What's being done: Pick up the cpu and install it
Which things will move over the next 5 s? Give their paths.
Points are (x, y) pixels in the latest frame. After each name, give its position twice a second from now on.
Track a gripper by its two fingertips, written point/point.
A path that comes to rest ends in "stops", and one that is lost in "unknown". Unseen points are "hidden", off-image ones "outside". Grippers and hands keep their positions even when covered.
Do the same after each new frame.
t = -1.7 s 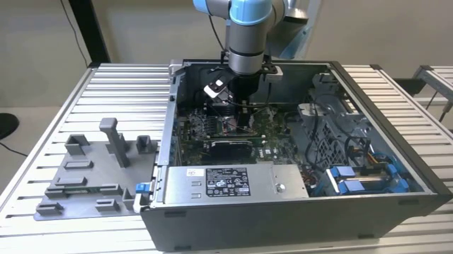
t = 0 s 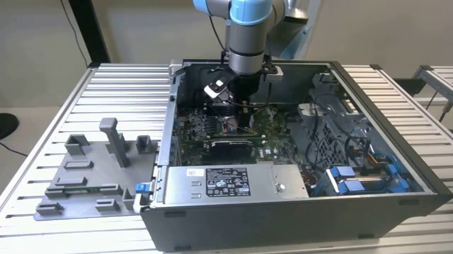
gripper: (240, 134)/(236, 113) (241, 129)/(237, 109) (242, 122)/(238, 102) (243, 116)/(238, 96) (244, 111)/(239, 91) (241, 104)/(241, 104) (241, 104)/(241, 104) (241, 104)/(241, 104) (241, 104)/(241, 104) (248, 105)/(248, 105) (255, 107)/(255, 107)

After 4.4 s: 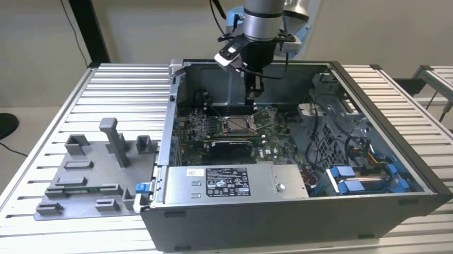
gripper: (246, 105)/(246, 105) (254, 106)/(254, 106) (262, 108)/(262, 108) (269, 110)/(269, 110) (277, 111)/(277, 111) (283, 113)/(283, 113) stops

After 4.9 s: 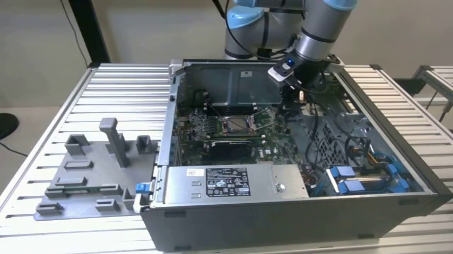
gripper: (281, 114)/(281, 114) (280, 115)/(280, 115) (279, 116)/(279, 116) (278, 118)/(278, 118) (277, 118)/(277, 118) (276, 119)/(276, 119) (276, 117)/(276, 117) (276, 115)/(276, 115) (274, 114)/(274, 114) (272, 113)/(272, 113) (268, 112)/(268, 112)

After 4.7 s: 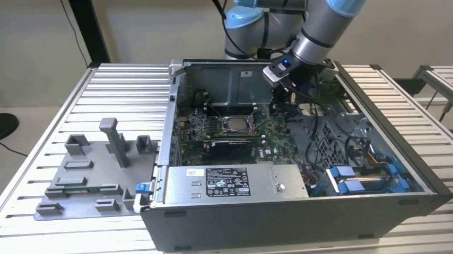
metal CPU socket cover: (261, 115) (258, 114) (255, 113) (252, 113) (248, 114) (243, 119) (239, 123) stops
gripper: (270, 112)/(270, 112) (266, 112)/(266, 112) (261, 111)/(261, 111) (256, 111)/(256, 111) (250, 110)/(250, 110) (246, 110)/(246, 110) (239, 110)/(239, 110) (231, 111)/(231, 111) (225, 114)/(225, 114) (224, 117)/(224, 117) (224, 119)/(224, 119)

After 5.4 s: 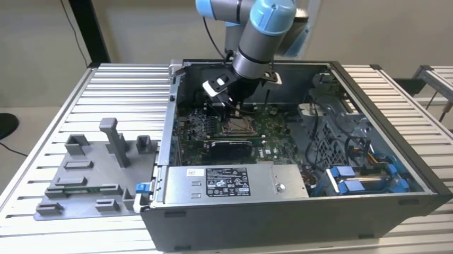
gripper: (223, 121)/(223, 121) (223, 121)/(223, 121) (223, 116)/(223, 116) (224, 111)/(224, 111) (223, 107)/(223, 107) (220, 105)/(220, 105) (216, 104)/(216, 104) (211, 104)/(211, 104) (207, 104)/(207, 104) stops

